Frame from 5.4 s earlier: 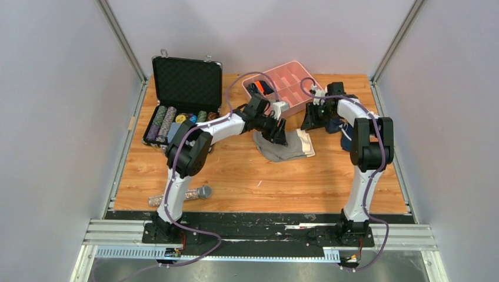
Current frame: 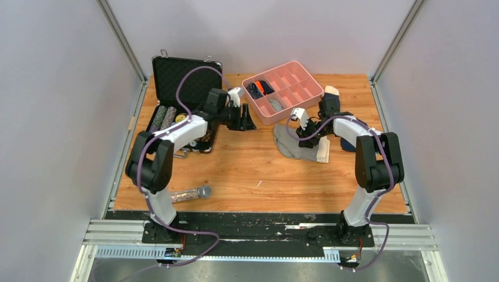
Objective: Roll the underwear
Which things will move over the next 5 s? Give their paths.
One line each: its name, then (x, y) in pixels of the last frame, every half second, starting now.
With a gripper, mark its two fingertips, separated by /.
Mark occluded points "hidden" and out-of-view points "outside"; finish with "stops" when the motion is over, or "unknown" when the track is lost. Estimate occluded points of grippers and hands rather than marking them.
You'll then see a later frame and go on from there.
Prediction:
gray underwear with cream waistband: (302, 144) (297, 147) (292, 150) (287, 153) (283, 156) (278, 159) (273, 162) (270, 164) stops
robot's left gripper: (247, 127)/(255, 128) (224, 135)/(233, 135) (221, 145)/(231, 145) (235, 155)/(244, 155) (235, 155)/(244, 156) (235, 155)/(244, 156) (235, 157)/(244, 158) (233, 150)/(242, 154) (247, 164)/(242, 176) (267, 175)/(263, 184) (271, 177)/(267, 186)
robot's right gripper: (299, 145)/(300, 142) (272, 172)/(272, 167) (270, 162)/(270, 154) (299, 186)/(297, 176) (299, 188)/(296, 181) (299, 185)/(296, 178) (297, 179)/(296, 177) stops

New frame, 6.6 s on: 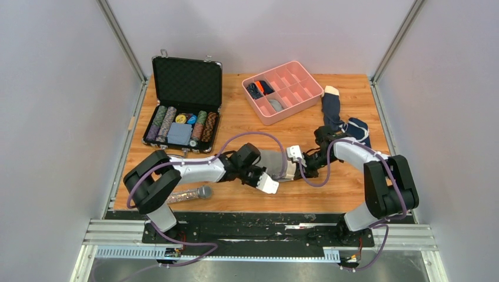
gray underwear with cream waistband: (270, 164) (270, 165) (270, 165) (269, 161) (268, 172) (265, 167) (262, 160) (264, 165) (263, 165) (260, 161) (259, 162)
robot's left gripper: (262, 180)/(262, 180) (258, 173)/(258, 173) (260, 168)/(260, 168) (260, 156)/(260, 156) (255, 179)/(255, 179) (259, 165)/(259, 165) (255, 158)/(255, 158) (253, 167)/(253, 167) (255, 169)/(255, 169) (254, 158)/(254, 158) (250, 168)/(250, 168)
robot's right gripper: (294, 178)/(294, 178) (293, 177)/(292, 177) (293, 176)/(293, 175) (292, 166)/(292, 166) (292, 182)/(292, 182) (291, 171)/(291, 171) (288, 159)/(289, 159) (289, 165)/(290, 165) (289, 172)/(289, 172) (288, 161)/(288, 161) (286, 160)/(286, 160)

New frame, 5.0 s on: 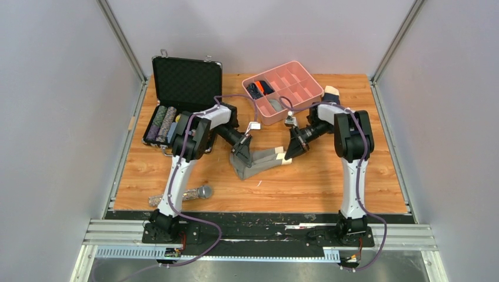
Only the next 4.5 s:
robot's left gripper: (251, 166)/(251, 166) (250, 152)/(250, 154) (273, 162)/(273, 162) (273, 160)/(274, 160) (273, 160)/(274, 160) (273, 160)/(274, 161) (273, 160)/(274, 161) (273, 159)/(274, 160) (260, 134)/(266, 140) (270, 149)/(273, 168)
robot's right gripper: (286, 158)/(286, 159) (289, 170)/(289, 170) (290, 175)/(290, 175) (288, 170)/(288, 170) (289, 161)/(290, 162) (291, 159)/(292, 159) stops

